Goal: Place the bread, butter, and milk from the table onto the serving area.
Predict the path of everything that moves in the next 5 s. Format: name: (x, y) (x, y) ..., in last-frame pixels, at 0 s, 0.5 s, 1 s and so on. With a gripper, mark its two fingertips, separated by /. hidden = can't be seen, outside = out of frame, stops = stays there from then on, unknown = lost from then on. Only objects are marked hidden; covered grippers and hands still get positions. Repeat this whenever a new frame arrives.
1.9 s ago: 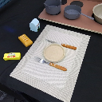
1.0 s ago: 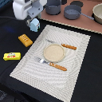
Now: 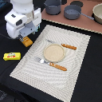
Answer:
toy bread loaf: (25, 40) (25, 40) (25, 40) (27, 38) (31, 35) (35, 31) (40, 31) (44, 37) (52, 39) (56, 46) (56, 51)
gripper: (23, 39)/(33, 32) (22, 42)/(32, 35) (22, 44)/(31, 38) (23, 44)/(31, 39) (26, 41)/(32, 37) (31, 34)/(38, 29) (36, 33)/(44, 29) (40, 39)/(49, 36) (48, 41)/(56, 38) (53, 47)/(61, 43) (54, 53)/(62, 50)

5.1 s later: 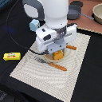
gripper: (54, 53)/(62, 50) (56, 47)/(68, 41) (45, 40)/(58, 34) (30, 42)/(45, 37) (19, 47)/(34, 41) (17, 52)/(28, 41) (15, 54)/(21, 42) (11, 58)/(16, 46) (9, 60)/(12, 48) (10, 61)/(12, 50) (11, 58)/(12, 53)

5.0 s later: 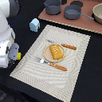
yellow butter box: (12, 56) (12, 53) (20, 51) (28, 55) (36, 61) (41, 68) (43, 71) (43, 71) stops
gripper: (11, 58)/(12, 53) (9, 55)/(10, 50) (16, 52)/(17, 47) (24, 55)/(26, 50) (32, 62)/(35, 57) (38, 70)/(42, 65) (39, 72)/(43, 67) (39, 76)/(48, 64) (36, 62)/(47, 49) (31, 54)/(42, 41) (28, 49)/(38, 38)

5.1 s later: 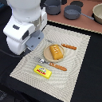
gripper: (28, 49)/(38, 38) (26, 50)/(36, 39) (24, 42)/(34, 31) (24, 32)/(33, 22) (29, 22)/(35, 13) (36, 16)/(40, 8) (37, 18)/(40, 10) (35, 19)/(40, 11) (34, 20)/(41, 14) (35, 22)/(42, 15) (34, 25)/(41, 18)

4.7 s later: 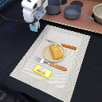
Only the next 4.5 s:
light blue milk carton: (35, 25) (35, 25) (35, 25) (35, 25) (40, 20) (46, 19) (51, 19) (57, 24) (61, 31) (61, 33)
gripper: (35, 24)/(42, 17) (33, 26)/(40, 19) (31, 28)/(38, 21) (32, 27)/(37, 22) (36, 21)/(41, 17) (40, 16)/(47, 12) (47, 19)/(53, 14) (53, 25)/(59, 20) (58, 32)/(64, 28) (57, 35)/(64, 29)

